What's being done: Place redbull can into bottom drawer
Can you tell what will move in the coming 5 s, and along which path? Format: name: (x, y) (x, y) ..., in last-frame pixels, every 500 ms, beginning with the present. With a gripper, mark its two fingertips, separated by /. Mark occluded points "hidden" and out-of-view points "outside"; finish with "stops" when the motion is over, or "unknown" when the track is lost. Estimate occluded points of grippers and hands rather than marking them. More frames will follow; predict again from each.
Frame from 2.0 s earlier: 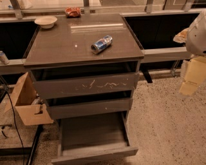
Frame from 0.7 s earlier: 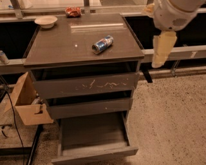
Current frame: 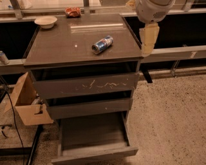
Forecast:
robot gripper with yellow fingers: (126, 5)/(145, 55) (123, 4)/(142, 52) (114, 3)/(135, 47) (105, 5)/(129, 43) (99, 11)/(123, 45) (100, 13)/(123, 46) (98, 19)/(124, 48) (94, 22)/(121, 50) (90, 25)/(118, 51) (87, 27)/(116, 52) (87, 28)/(115, 52)

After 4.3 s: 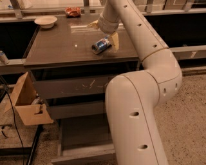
blue and silver Red Bull can: (102, 44) (102, 44) (102, 44) (102, 44) (102, 44) (99, 44) (98, 43) (97, 40) (99, 32) (105, 20) (111, 11)
robot gripper with yellow fingers: (87, 27)/(116, 52) (87, 28)/(115, 52) (87, 29)/(114, 52) (88, 29)/(114, 52) (90, 34)/(111, 51) (94, 36)/(105, 48) (95, 38)/(104, 47) (95, 33)/(103, 44) (97, 26)/(105, 38) (104, 12)/(109, 28) (111, 2)/(114, 21)

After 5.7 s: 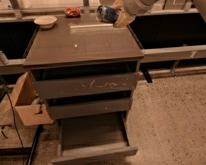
blue and silver Red Bull can: (112, 15) (114, 31) (114, 50) (115, 65) (117, 76) (118, 87) (118, 102) (118, 115) (117, 120) (114, 120) (111, 121)
robot gripper with yellow fingers: (112, 7)/(114, 26) (115, 23)/(115, 42) (116, 42)/(115, 60) (116, 58)/(116, 74) (117, 69)/(117, 85) (118, 80)/(118, 95) (119, 96)/(118, 110) (118, 109)/(118, 122) (117, 114)/(117, 126) (114, 114)/(114, 126) (111, 115)/(111, 127)

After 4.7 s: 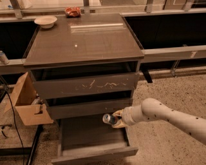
blue and silver Red Bull can: (113, 120) (110, 121) (107, 123) (105, 123) (104, 125) (102, 126) (101, 125) (99, 128) (97, 130) (94, 132) (91, 134)
robot gripper with yellow fingers: (113, 114)/(113, 127) (110, 116)/(110, 128) (107, 117)/(107, 129) (105, 118)/(105, 130) (104, 120)/(103, 131) (102, 122)/(101, 132) (101, 121)/(101, 131) (99, 123)/(98, 134) (97, 125)/(96, 136) (94, 127)/(93, 138) (91, 129)/(90, 140)

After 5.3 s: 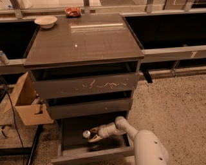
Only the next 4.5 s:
robot gripper with yellow fingers: (89, 131)/(89, 141) (90, 131)/(89, 142) (91, 131)/(89, 142) (91, 132)/(90, 143) (92, 133)/(90, 143) (92, 133)/(91, 144) (92, 133)/(91, 143) (93, 133)/(91, 143) (92, 130)/(94, 147) (92, 127)/(97, 150)

